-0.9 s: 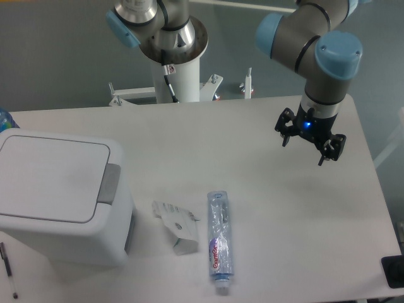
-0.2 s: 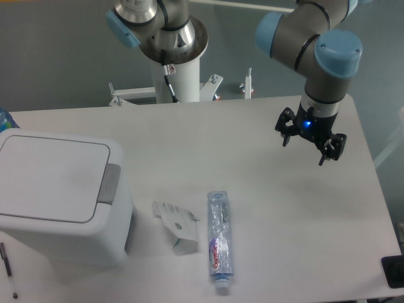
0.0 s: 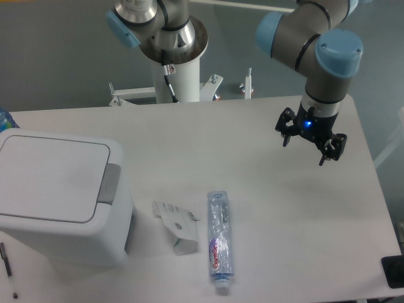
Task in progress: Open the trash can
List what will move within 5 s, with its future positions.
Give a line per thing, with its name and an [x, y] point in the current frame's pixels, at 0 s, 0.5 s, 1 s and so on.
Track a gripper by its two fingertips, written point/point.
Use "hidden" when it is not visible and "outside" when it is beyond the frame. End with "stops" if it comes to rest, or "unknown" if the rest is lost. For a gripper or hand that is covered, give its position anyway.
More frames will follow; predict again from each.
gripper: [321, 167]/[286, 150] [315, 169]/[279, 155] [306, 179]/[268, 166] [290, 191]/[249, 179] [255, 209]/[209, 196] [203, 210]/[154, 190] [177, 205]/[128, 184] [158, 211]/[111, 189] [153, 214]/[107, 193] stops

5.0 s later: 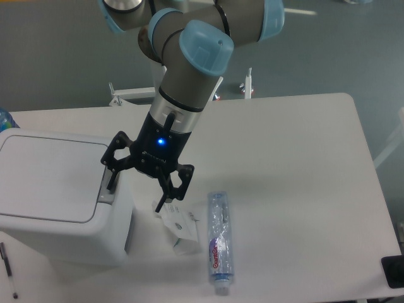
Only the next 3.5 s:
white trash can lid: [52, 179] [48, 174] [19, 160] [6, 155] stops
gripper: [155, 216]/[109, 195] [155, 216]/[109, 195] [155, 216]/[109, 195] [165, 215]/[117, 195] [214, 216]/[165, 199] [287, 218]/[242, 209] [303, 215]/[260, 201] [300, 209]/[261, 193]

